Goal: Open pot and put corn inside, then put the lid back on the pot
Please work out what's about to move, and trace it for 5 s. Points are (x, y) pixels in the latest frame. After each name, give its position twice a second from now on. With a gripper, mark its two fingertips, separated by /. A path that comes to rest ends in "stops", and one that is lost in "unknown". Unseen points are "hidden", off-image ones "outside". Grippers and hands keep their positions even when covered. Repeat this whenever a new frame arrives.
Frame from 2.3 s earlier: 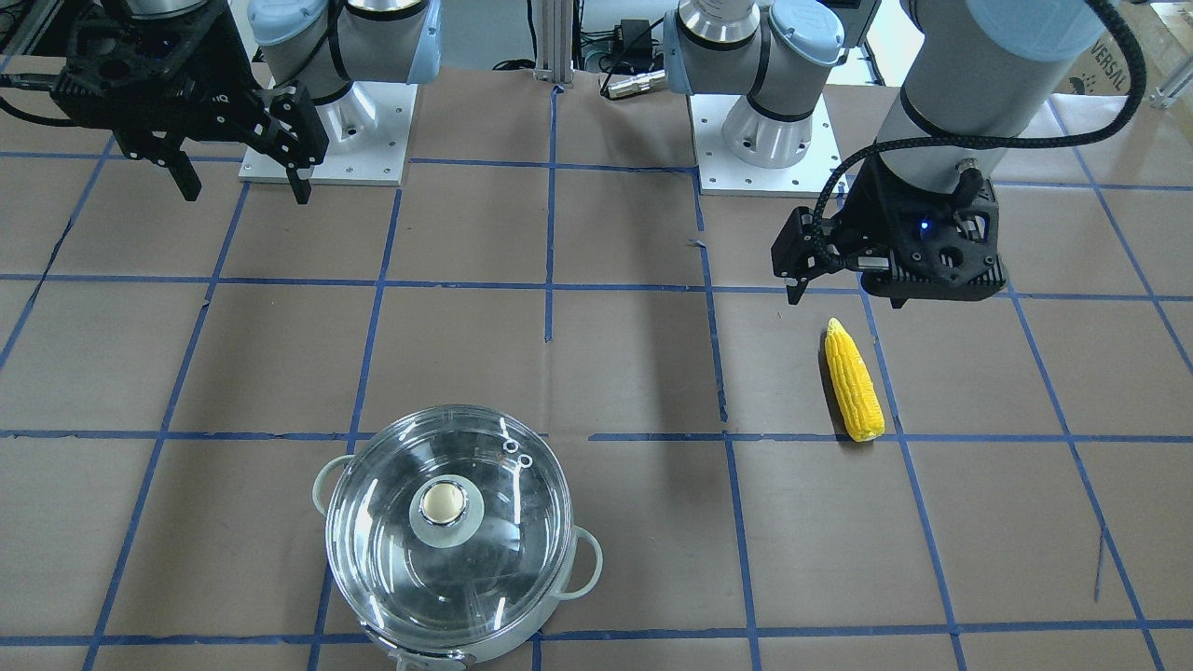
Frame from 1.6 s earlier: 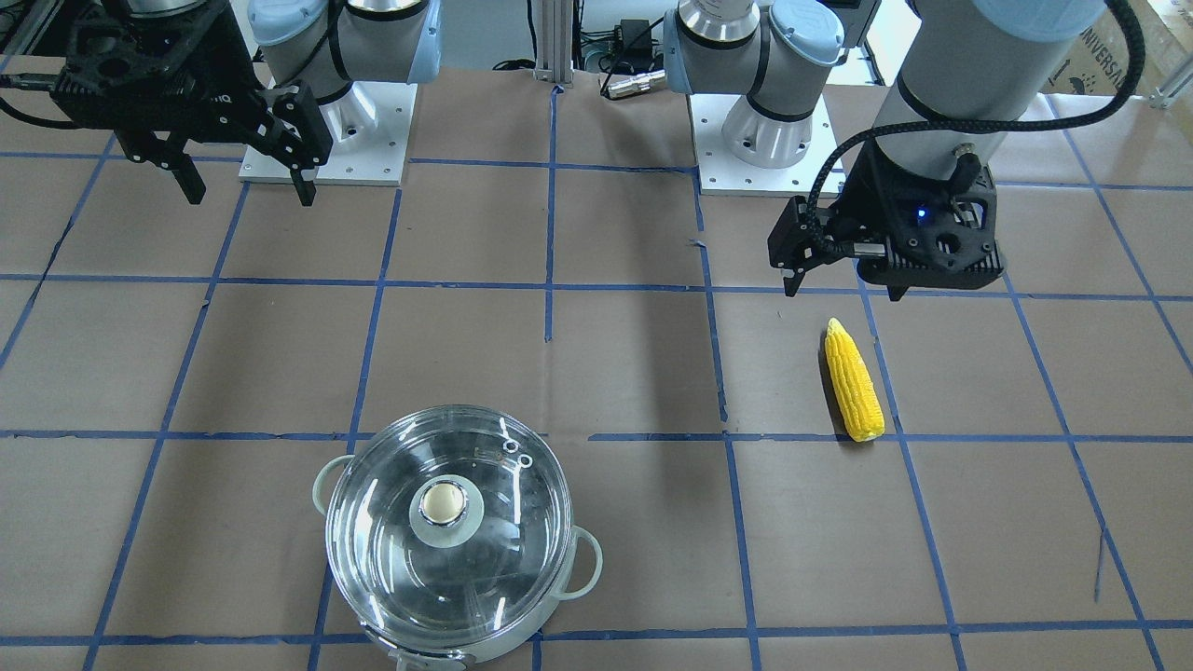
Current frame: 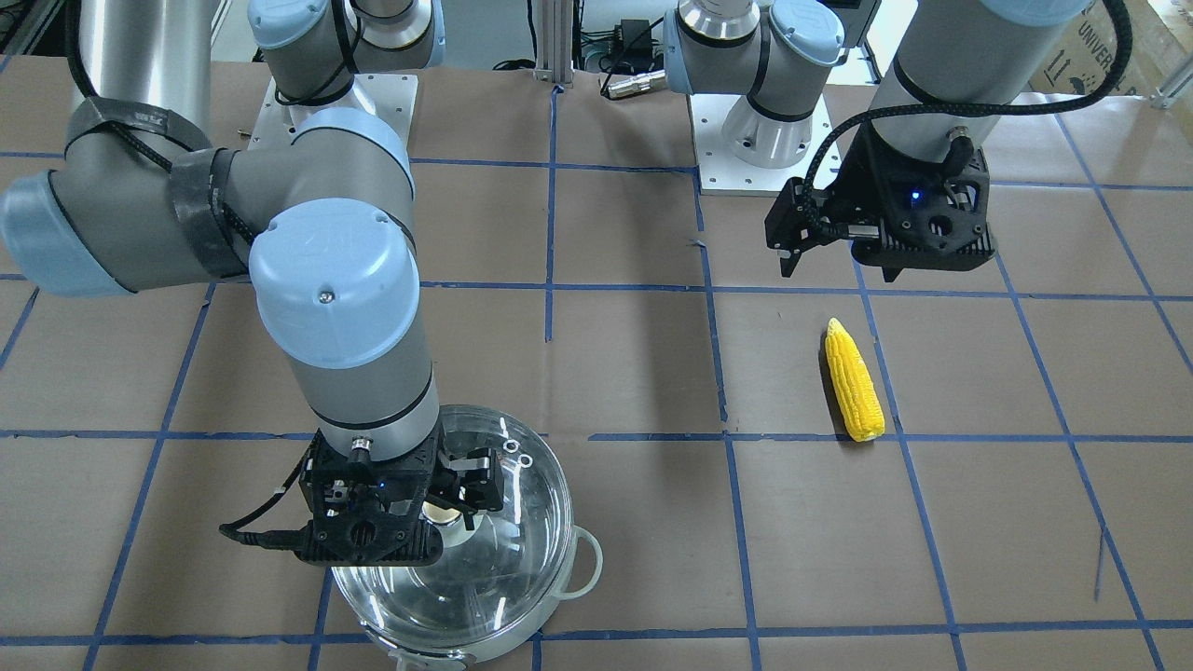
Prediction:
glass pot lid: (447, 526) (447, 526) (447, 526) (447, 526) (441, 528) (434, 531) (384, 475) (243, 295) (241, 241) (255, 226) (270, 239)
robot's right gripper: (470, 518)/(373, 519) (487, 527)/(398, 530) (480, 524)/(393, 527) (485, 518)/(402, 521) (474, 517)/(415, 520) (468, 517)/(419, 519) (394, 520)/(335, 521) (250, 302)/(178, 300) (254, 208)/(185, 205) (276, 224)/(214, 220) (296, 236)/(240, 232)

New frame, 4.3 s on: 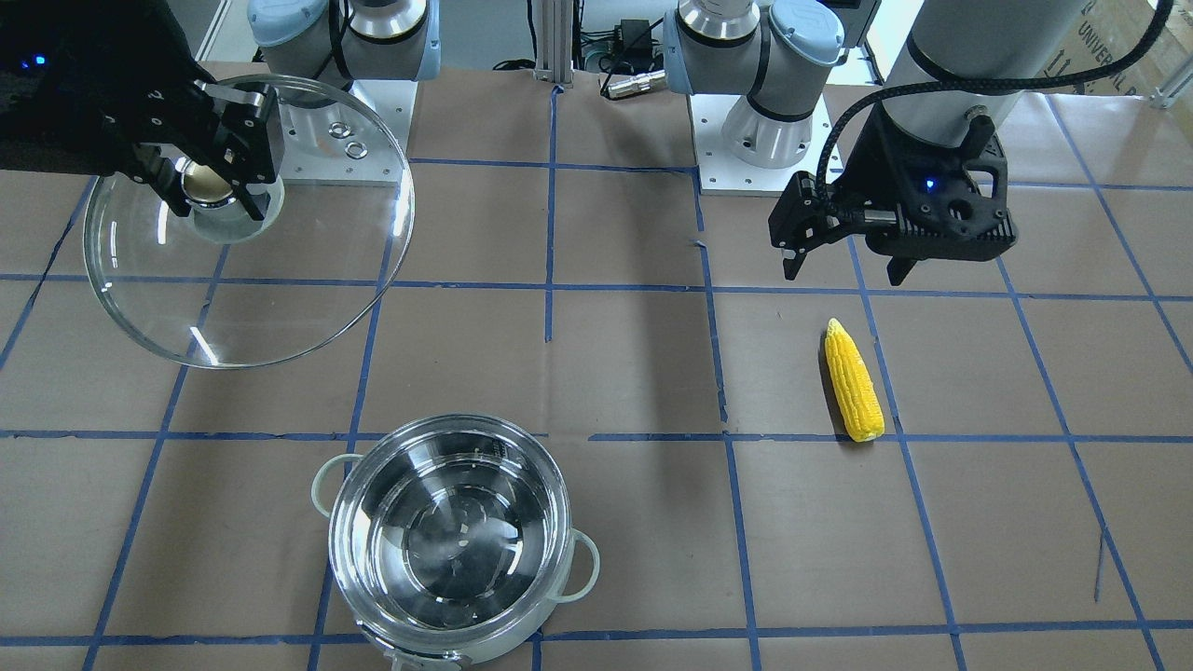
glass pot lid: (248, 220) (263, 233) (277, 246) stops
robot's left gripper: (888, 278)/(792, 274) (890, 281)/(795, 277) (892, 278)/(796, 274) (892, 278)/(797, 274) (900, 272)/(804, 268) (899, 274)/(803, 270) (899, 274)/(803, 271) (905, 288)/(811, 284) (934, 327)/(856, 323) (902, 370)/(837, 368) (878, 394)/(819, 393)
robot's right gripper: (264, 216)/(199, 212) (293, 236)/(235, 233) (299, 235)/(243, 231) stops

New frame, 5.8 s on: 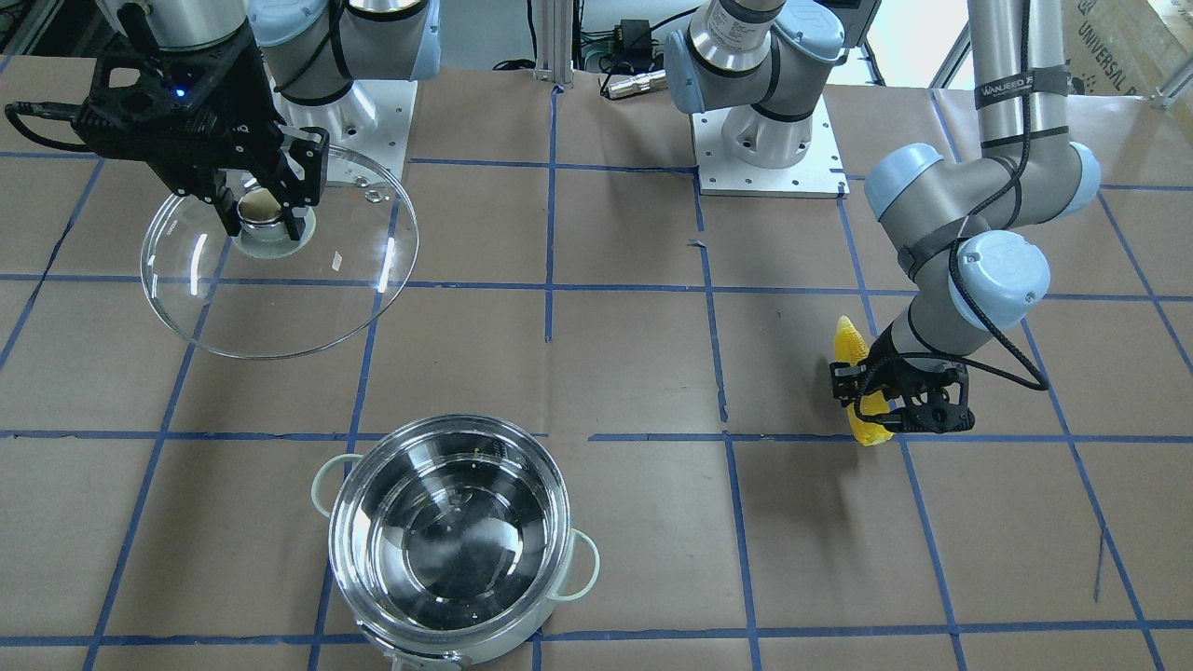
glass pot lid: (280, 252) (280, 252) (280, 252) (282, 252) (283, 252) (283, 252) (283, 252) (290, 272) (320, 333) (381, 430) (404, 469)
yellow corn cob: (861, 382) (797, 396) (724, 423) (630, 479) (537, 535) (491, 546) (461, 540) (446, 540) stops
robot's left gripper: (873, 399)/(845, 400) (825, 402)/(803, 404) (737, 439)/(712, 439) (616, 499)/(591, 497) (547, 545)/(520, 541) (508, 549)/(481, 544) (537, 542)/(455, 527) (646, 483)/(552, 470) (822, 376)/(733, 371) (897, 293)/(806, 289) (913, 270)/(819, 268)
robot's right gripper: (299, 239)/(245, 235) (299, 239)/(244, 235) (298, 238)/(244, 234) (302, 238)/(248, 235) (303, 238)/(249, 235) (302, 238)/(248, 235) (303, 238)/(249, 235) (305, 240)/(251, 237) (348, 318)/(294, 319) (404, 414)/(352, 418) (446, 487)/(395, 493)

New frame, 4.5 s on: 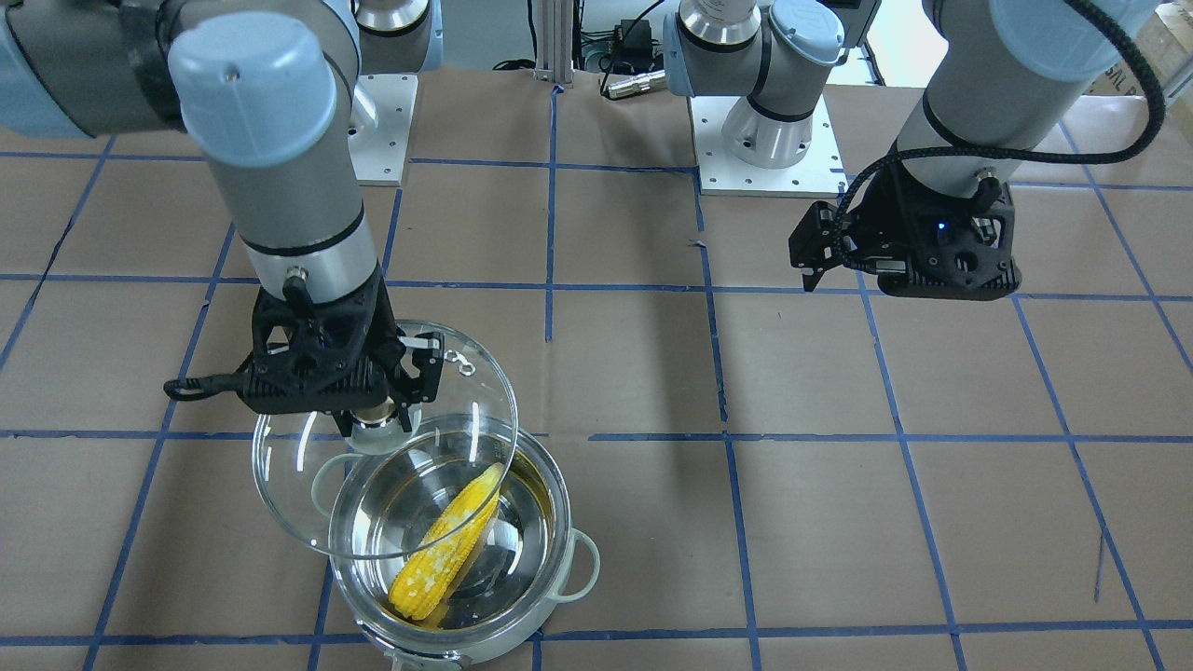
glass pot lid: (386, 438) (406, 471) (425, 505) (442, 533) stops
robot's left gripper: (900, 289)/(809, 286) (913, 270)/(819, 267) (907, 267)/(813, 265) (889, 262)/(796, 259) (897, 253)/(803, 249) (897, 252)/(804, 249) (893, 262)/(801, 259) stops
robot's right gripper: (409, 422)/(356, 427) (448, 491)/(397, 497) (455, 512)/(405, 518) (462, 522)/(413, 529) (467, 524)/(417, 532) (469, 524)/(420, 531) (475, 518)/(426, 525) (474, 513)/(426, 520) (476, 513)/(426, 521) (488, 521)/(391, 537) (372, 472)/(260, 479)

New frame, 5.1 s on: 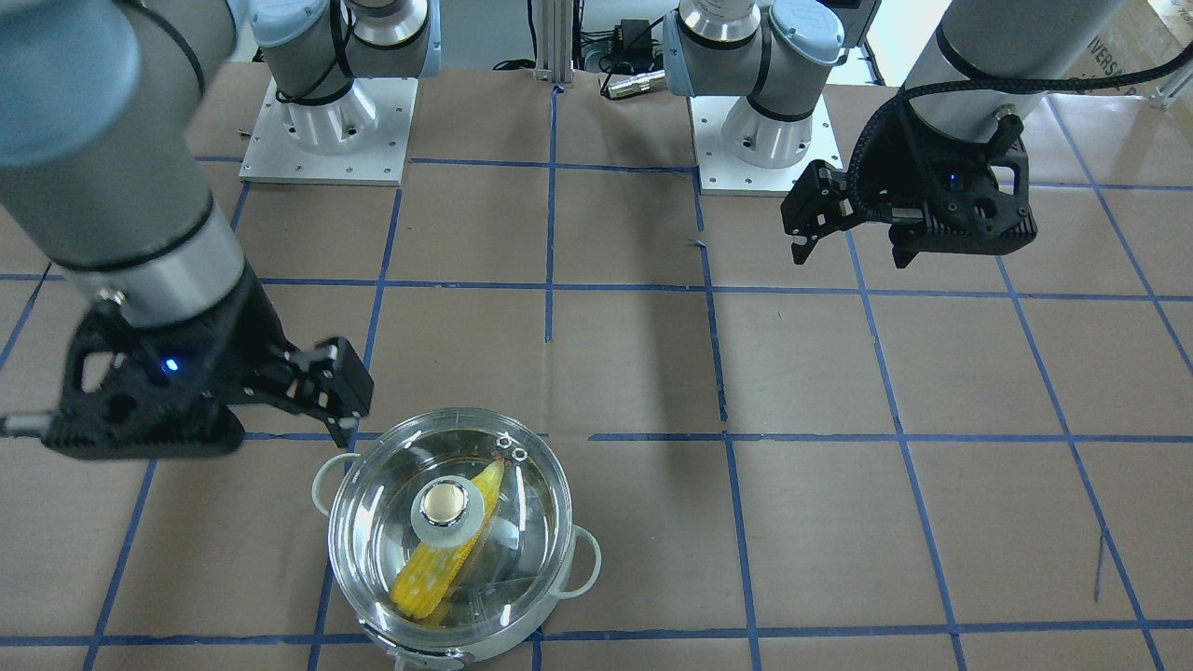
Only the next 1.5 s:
robot's right gripper: (344, 428)/(229, 433) (318, 233)/(207, 235) (319, 203)/(223, 201) (310, 197)/(211, 193)

